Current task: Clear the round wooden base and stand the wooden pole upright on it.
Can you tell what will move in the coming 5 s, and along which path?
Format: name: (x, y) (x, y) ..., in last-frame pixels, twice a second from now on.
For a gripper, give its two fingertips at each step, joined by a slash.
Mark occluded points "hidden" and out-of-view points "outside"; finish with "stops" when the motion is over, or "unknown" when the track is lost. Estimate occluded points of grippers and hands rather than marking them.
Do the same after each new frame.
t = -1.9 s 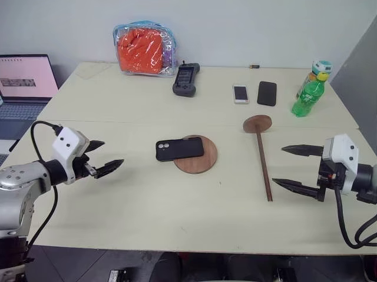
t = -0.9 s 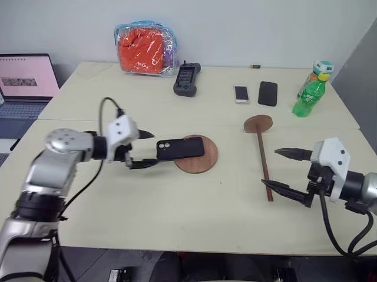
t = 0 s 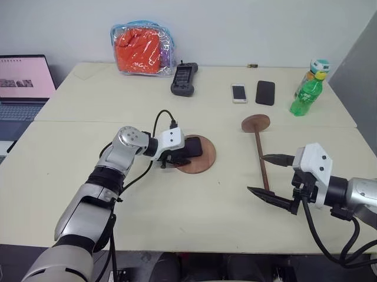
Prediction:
black phone case: (178, 149) (179, 149) (140, 124) (117, 134) (94, 143) (77, 150) (74, 152) (71, 153) (69, 153) stops
wooden pole with disc top: (259, 145) (259, 145) (255, 144) (258, 144) (261, 145) (266, 146) (264, 145) (262, 144) (260, 136) (241, 98) (223, 60)
left gripper: (188, 147)/(191, 162) (190, 150)/(192, 157) (148, 122)/(151, 128) (127, 120)/(136, 128) (106, 117)/(120, 127) (112, 112)/(128, 127) (148, 126)/(158, 143) (184, 140)/(189, 160) (199, 147)/(202, 168) (172, 143)/(178, 162) (145, 139)/(153, 156)
right gripper: (260, 157)/(247, 187) (260, 158)/(248, 190) (247, 149)/(240, 183) (245, 142)/(237, 176) (243, 136)/(235, 169) (250, 136)/(242, 166) (252, 132)/(245, 155) (254, 129)/(248, 144) (251, 122)/(247, 129) (233, 88)/(228, 93) (214, 53)/(209, 57)

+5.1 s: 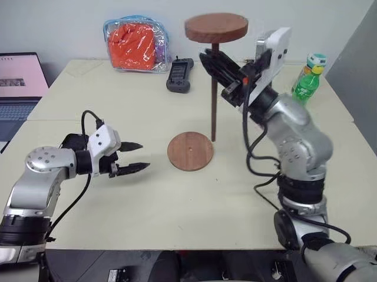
wooden pole with disc top: (215, 55) (182, 76) (180, 87) (179, 94) (178, 98) (179, 99) (185, 97) (187, 102) (187, 101) (185, 98) (186, 97)
left gripper: (143, 146)/(150, 164) (155, 148)/(161, 167) (156, 151)/(163, 169) (156, 150)/(163, 169) (156, 149)/(163, 168) (155, 148)/(162, 166) (157, 147)/(163, 166) (157, 147)/(164, 166) (159, 147)/(166, 166) (160, 147)/(166, 165) (159, 143)/(166, 160)
right gripper: (206, 50)/(199, 55) (173, 78)/(169, 82) (172, 88)/(168, 92) (173, 96)/(169, 100) (173, 101)/(169, 105) (174, 103)/(170, 107) (178, 96)/(174, 100) (181, 102)/(177, 105) (183, 103)/(177, 108) (191, 115)/(177, 126) (203, 126)/(188, 148)

